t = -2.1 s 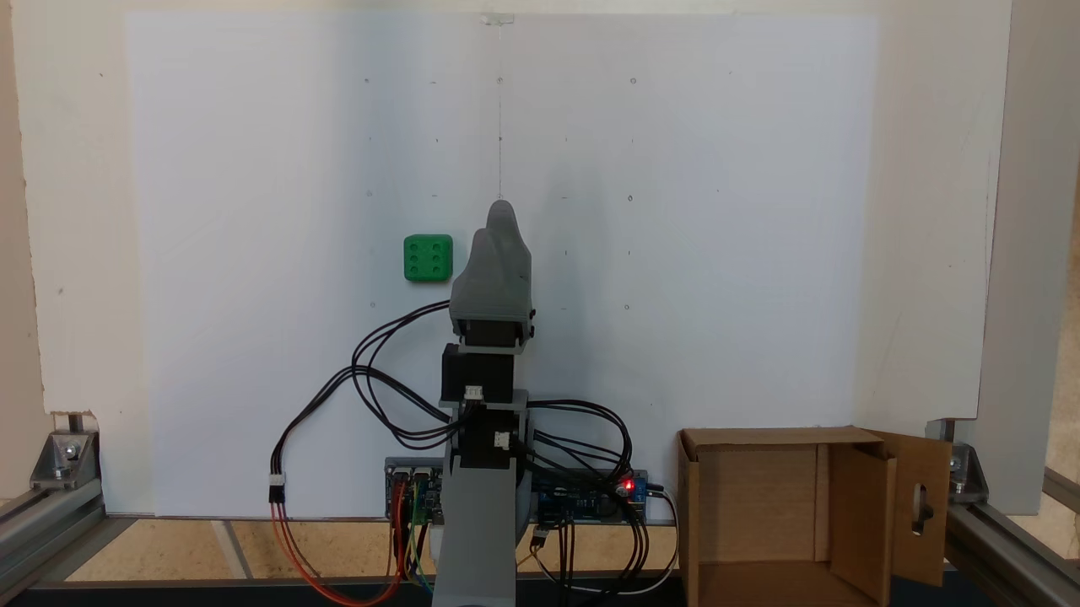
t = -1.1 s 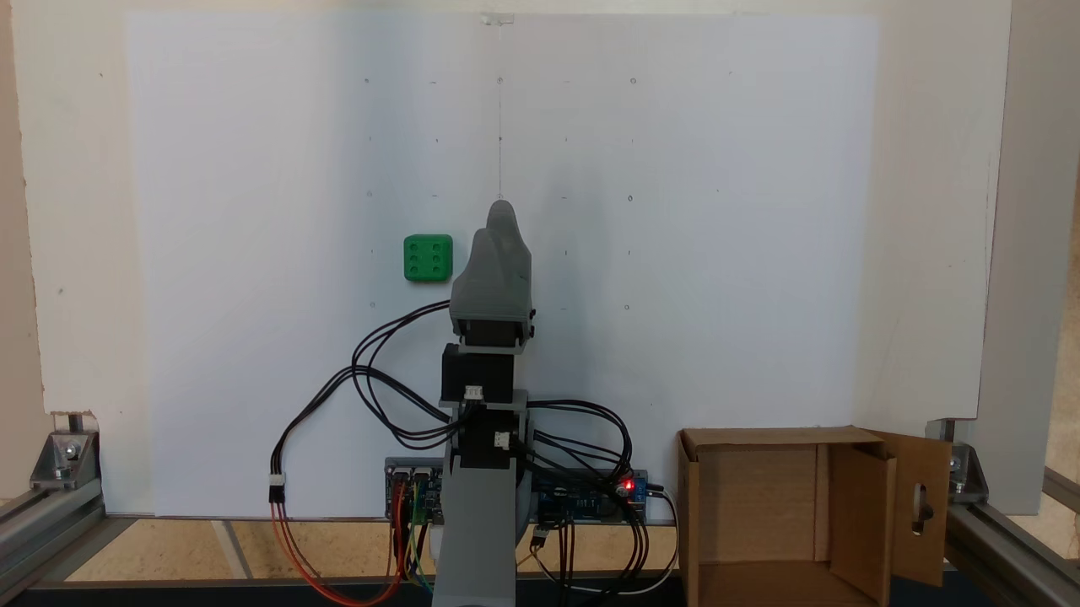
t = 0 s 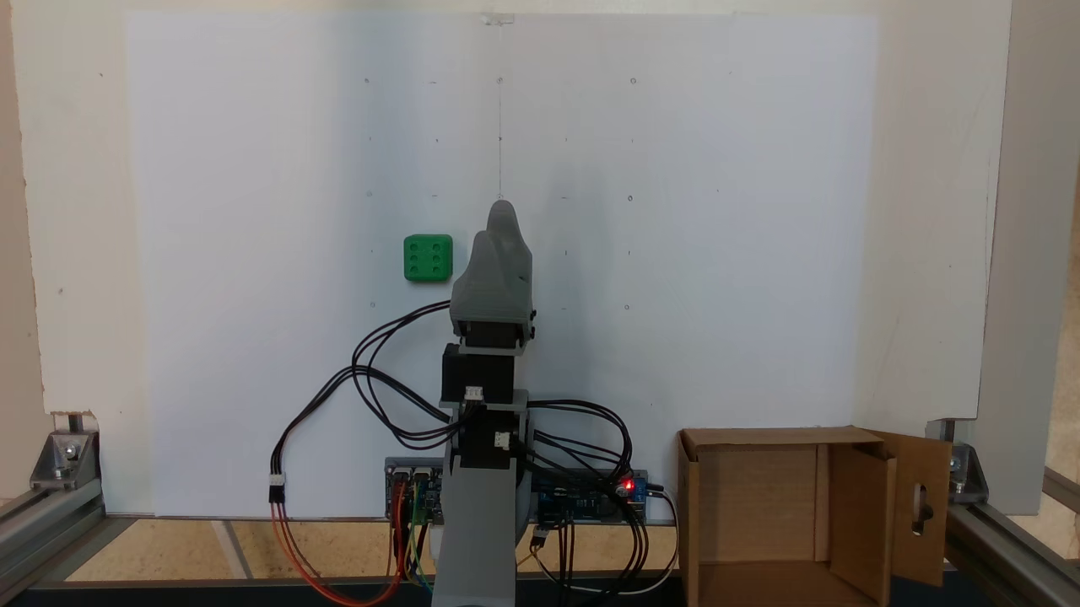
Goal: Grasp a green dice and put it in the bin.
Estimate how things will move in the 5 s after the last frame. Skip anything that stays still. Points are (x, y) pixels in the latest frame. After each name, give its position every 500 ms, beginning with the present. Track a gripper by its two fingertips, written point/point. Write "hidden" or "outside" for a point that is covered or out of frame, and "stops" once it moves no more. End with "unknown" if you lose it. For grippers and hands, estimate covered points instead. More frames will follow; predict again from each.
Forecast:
gripper: (486, 238)/(497, 224) (487, 238)/(498, 225) (491, 206)/(501, 200) (500, 139)/(496, 171) (439, 214)/(436, 281) (445, 256)/(436, 326) (431, 223)/(423, 293) (432, 226)/(427, 292) (427, 229)/(424, 295) (426, 220)/(422, 284) (425, 219)/(422, 283)

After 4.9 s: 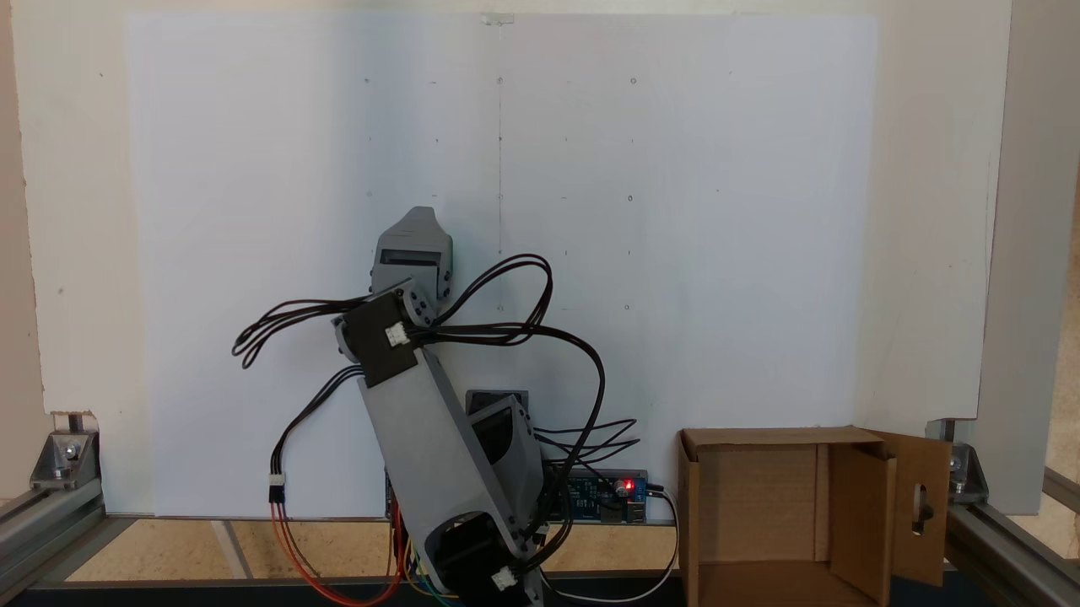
green dice: hidden hidden hidden hidden hidden hidden (744, 368) (770, 477) (792, 485) stops
gripper: (425, 218)/(422, 282) (430, 221)/(426, 285) (433, 218)/(429, 280) (437, 219)/(432, 277) (438, 243)/(435, 273) (474, 202)/(458, 236) (750, 289)/(712, 305) (821, 509)/(782, 509) (883, 534)/(802, 529) (790, 245)/(718, 287) (500, 149)/(502, 194)

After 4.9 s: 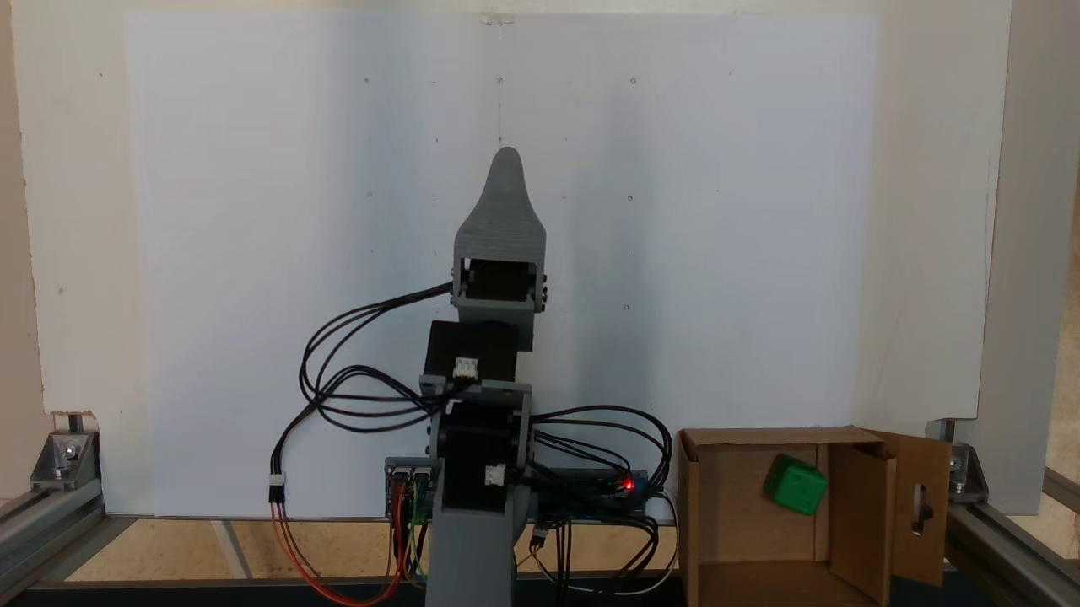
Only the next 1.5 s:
gripper: (504, 146)/(505, 198) (506, 153)/(508, 190) (502, 191)/(506, 209) (493, 248)/(500, 226)

